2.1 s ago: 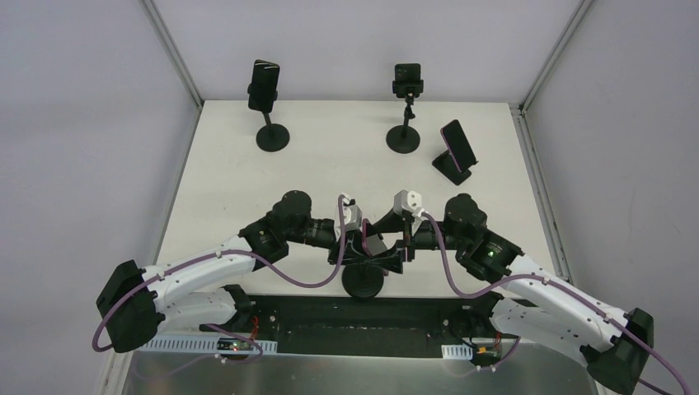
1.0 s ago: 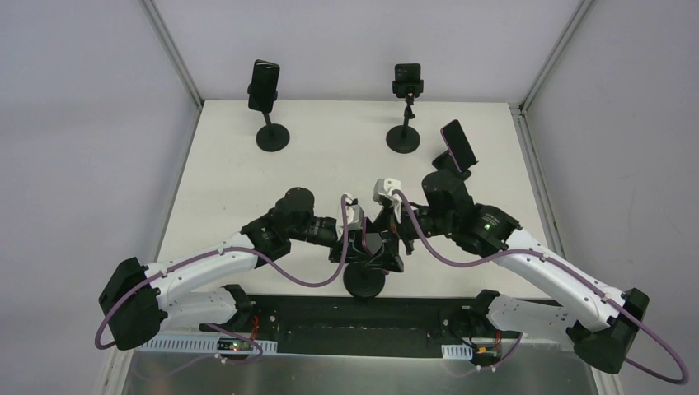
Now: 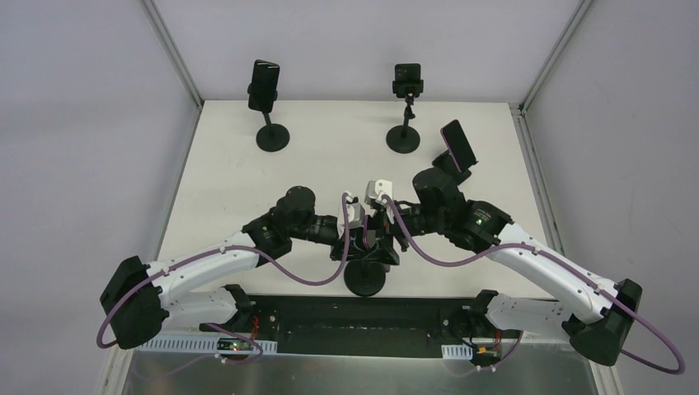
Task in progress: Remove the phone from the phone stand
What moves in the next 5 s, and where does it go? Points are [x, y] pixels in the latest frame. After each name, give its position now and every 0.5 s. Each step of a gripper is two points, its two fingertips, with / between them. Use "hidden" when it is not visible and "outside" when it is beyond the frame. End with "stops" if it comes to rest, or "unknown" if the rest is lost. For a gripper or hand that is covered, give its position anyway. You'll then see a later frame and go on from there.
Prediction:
black phone with purple edge: [376, 242] [375, 242] [374, 242] [374, 242] [377, 239] [378, 230] [377, 221] [381, 210] [395, 205] [394, 226] [393, 235]
black round-base clamp stand: [365, 265] [365, 264] [365, 263] [365, 263] [364, 261] [361, 252] [360, 243] [357, 231] [345, 220] [329, 216] [319, 214]
robot's left gripper: [376, 243]/[376, 250] [375, 242]/[374, 250] [374, 242]/[374, 249] [372, 243]/[372, 249] [370, 239]/[370, 246] [366, 229]/[367, 236] [362, 221]/[364, 228] [357, 209]/[360, 215] [349, 202]/[352, 207] [322, 197]/[326, 200] [312, 196]/[317, 199]
robot's right gripper: [363, 259]/[365, 232] [360, 263]/[363, 234] [357, 263]/[361, 234] [356, 266]/[359, 236] [359, 262]/[364, 231] [359, 247]/[371, 219] [353, 230]/[370, 207] [361, 212]/[382, 196] [376, 201]/[400, 188] [377, 229]/[400, 221] [380, 225]/[404, 224]

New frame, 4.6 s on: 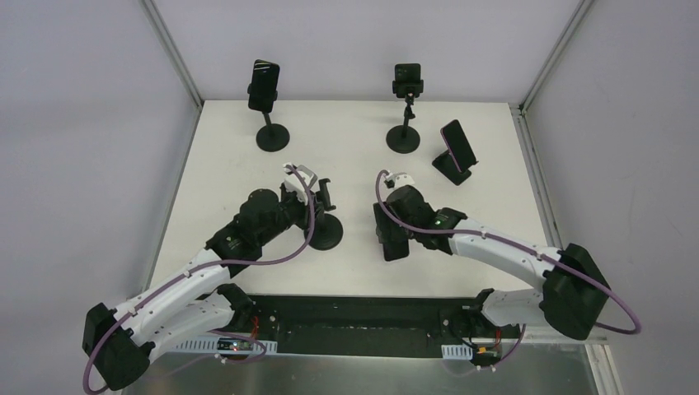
black round-base clamp stand: [323, 215] [318, 214] [308, 210] [298, 205] [258, 187] [237, 173] [246, 170] stops
robot's left gripper: [319, 196]/[323, 200] [311, 196]/[316, 199] [308, 195]/[313, 198] [292, 187]/[297, 188] [235, 165]/[240, 164] [219, 145]/[227, 144] [203, 158]/[237, 151] [204, 165]/[237, 153] [227, 201]/[255, 188] stops
robot's right gripper: [378, 231]/[401, 225] [380, 225]/[404, 224] [378, 229]/[404, 228] [377, 227]/[407, 227] [372, 218]/[404, 218] [376, 222]/[408, 222] [376, 220]/[408, 219] [365, 202]/[397, 201] [316, 156]/[344, 156] [281, 132]/[302, 132] [339, 134]/[363, 137]

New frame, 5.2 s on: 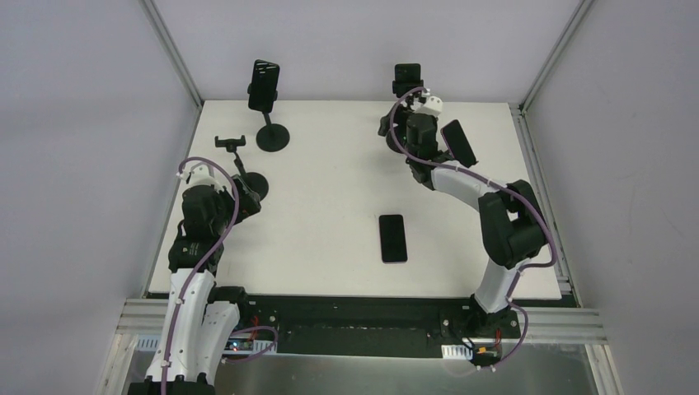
black round-base jointed stand: [404, 118] [404, 118] [404, 118] [405, 117] [405, 114] [390, 129] [359, 179] [340, 214] [343, 214] stops
small black phone: [407, 80] [407, 80] [407, 80] [407, 79] [410, 77] [395, 91] [367, 133] [336, 168] [330, 176] stops
robot's left gripper: [227, 206]/[256, 194] [228, 207]/[257, 194] [228, 207]/[257, 194] [228, 207]/[257, 194] [228, 207]/[257, 194] [230, 207]/[259, 195] [248, 195]/[276, 189] [269, 192]/[296, 194] stops
robot's right gripper: [382, 119]/[404, 126] [398, 110]/[421, 115] [393, 109]/[415, 111] [399, 107]/[421, 109] [402, 102]/[411, 102] [396, 110]/[403, 110] [352, 169]/[357, 166] [332, 203]/[336, 198] [335, 200]/[342, 194] [335, 200]/[342, 195] [328, 200]/[348, 187]

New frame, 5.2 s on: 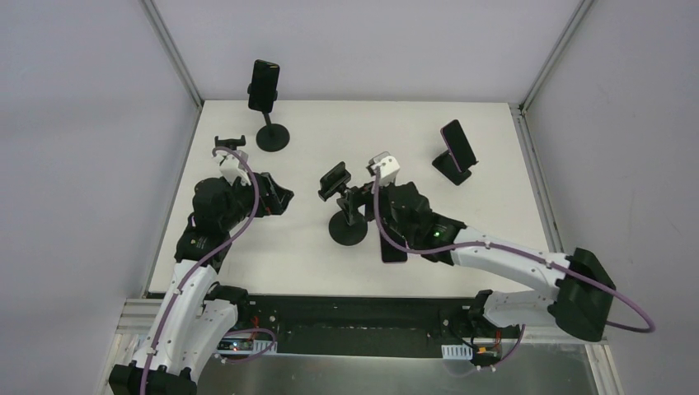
robot's left gripper: [265, 190]/[292, 190] [260, 194]/[287, 188] [264, 205]/[289, 196] [279, 216]/[305, 209] [284, 221]/[311, 215] [304, 233]/[323, 230] [325, 229]/[349, 231] [345, 204]/[374, 203] [336, 199]/[365, 197] [336, 194]/[360, 191] [339, 191]/[349, 190]
robot's right gripper: [337, 199]/[362, 186] [391, 138]/[422, 151] [444, 127]/[464, 153] [445, 132]/[464, 157] [421, 162]/[447, 180] [390, 184]/[409, 205] [387, 183]/[407, 203] [431, 174]/[450, 196] [436, 185]/[455, 207] stops

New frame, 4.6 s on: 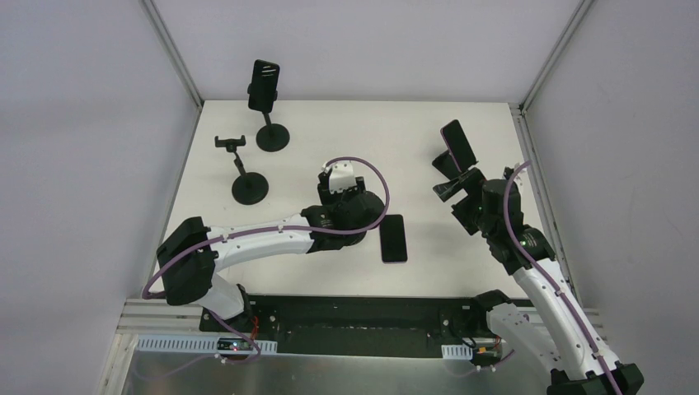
black round-base jointed stand: [345, 211] [343, 213] [342, 218] [344, 231] [345, 242] stops
small black phone: [334, 180] [333, 179] [337, 182] [348, 200] [352, 215] [353, 214] [354, 212] [354, 212] stops
robot's left gripper: [337, 193]/[356, 191] [337, 189]/[347, 188] [339, 197]/[348, 199] [349, 216]/[355, 223] [352, 234]/[352, 244] [353, 229]/[353, 238] [350, 218]/[349, 244] [344, 207]/[348, 240] [345, 208]/[351, 234] [348, 207]/[355, 231] [353, 212]/[356, 222]
robot's right gripper: [436, 187]/[454, 209] [436, 188]/[454, 211] [433, 193]/[451, 215] [424, 201]/[448, 216] [413, 206]/[437, 215] [412, 202]/[437, 212] [414, 202]/[439, 212] [413, 184]/[437, 196] [408, 186]/[432, 196] stops

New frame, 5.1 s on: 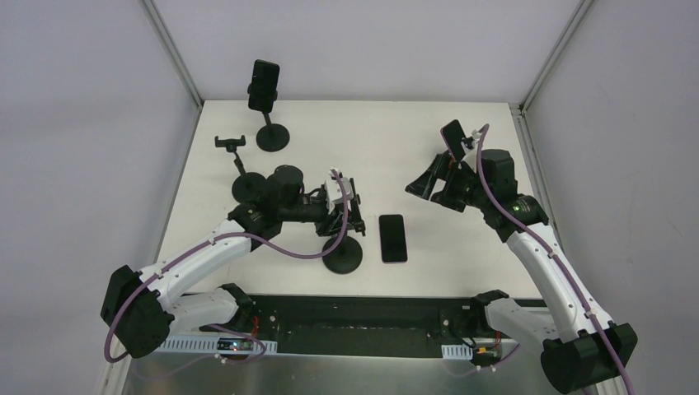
small black phone: [356, 205] [357, 213] [357, 219] [356, 221] [355, 223] [355, 223] [355, 223] [355, 223] [355, 222] [357, 220] [358, 217]
robot's left gripper: [354, 214]/[356, 223] [356, 221]/[357, 230] [355, 231]/[355, 240] stops
robot's right gripper: [407, 188]/[431, 196] [381, 210]/[401, 205] [377, 235]/[385, 207] [363, 241]/[365, 208] [357, 232]/[360, 199] [352, 239]/[353, 205] [346, 236]/[351, 204] [345, 237]/[349, 206] [345, 239]/[347, 209] [347, 233]/[347, 208] [350, 226]/[348, 202]

